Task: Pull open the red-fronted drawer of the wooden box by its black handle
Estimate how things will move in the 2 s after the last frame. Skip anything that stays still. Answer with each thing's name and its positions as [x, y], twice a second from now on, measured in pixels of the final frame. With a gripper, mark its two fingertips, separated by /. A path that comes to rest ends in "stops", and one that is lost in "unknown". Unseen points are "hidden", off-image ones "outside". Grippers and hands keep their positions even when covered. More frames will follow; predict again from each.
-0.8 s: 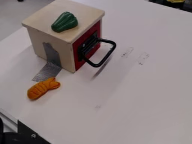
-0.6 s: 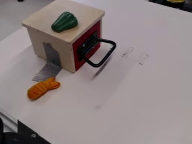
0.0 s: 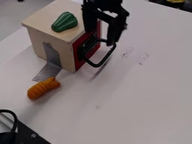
red-fronted drawer with black handle: [84, 43] [84, 43] [84, 43] [92, 47] [101, 52]
black robot gripper: [89, 32]/[109, 45] [91, 52]/[110, 67] [95, 62]/[112, 76] [110, 71]/[123, 80] [126, 79]/[134, 85]

